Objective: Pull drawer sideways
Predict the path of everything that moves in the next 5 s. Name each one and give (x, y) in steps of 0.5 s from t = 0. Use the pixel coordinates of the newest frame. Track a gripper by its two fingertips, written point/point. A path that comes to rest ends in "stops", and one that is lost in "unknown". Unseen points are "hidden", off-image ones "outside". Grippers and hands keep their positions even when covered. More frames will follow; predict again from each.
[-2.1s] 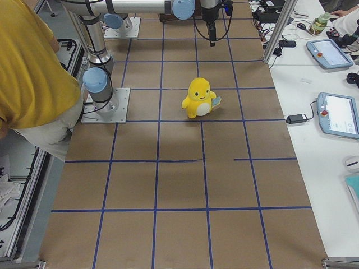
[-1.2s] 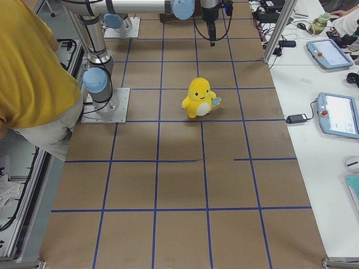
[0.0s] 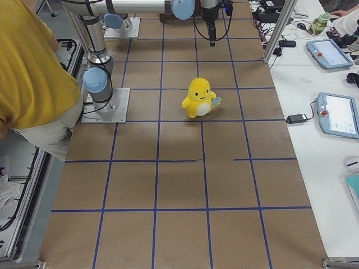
robot's left gripper: outside outside outside outside outside outside outside outside outside outside/(194, 6) outside/(190, 9)

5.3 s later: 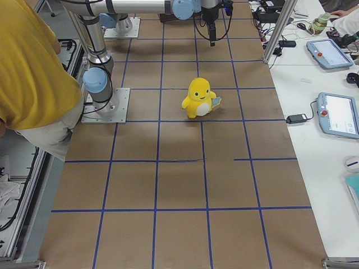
robot's left gripper: outside/(187, 9) outside/(184, 2) outside/(186, 2) outside/(185, 3) outside/(185, 0) stops

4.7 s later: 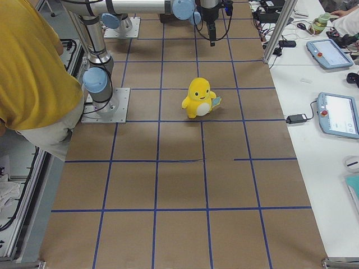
robot's left gripper: outside outside outside/(187, 1) outside/(187, 2) (189, 0)/(188, 3) (189, 1)/(188, 4) outside/(187, 6) outside/(187, 7) outside/(187, 6) outside outside

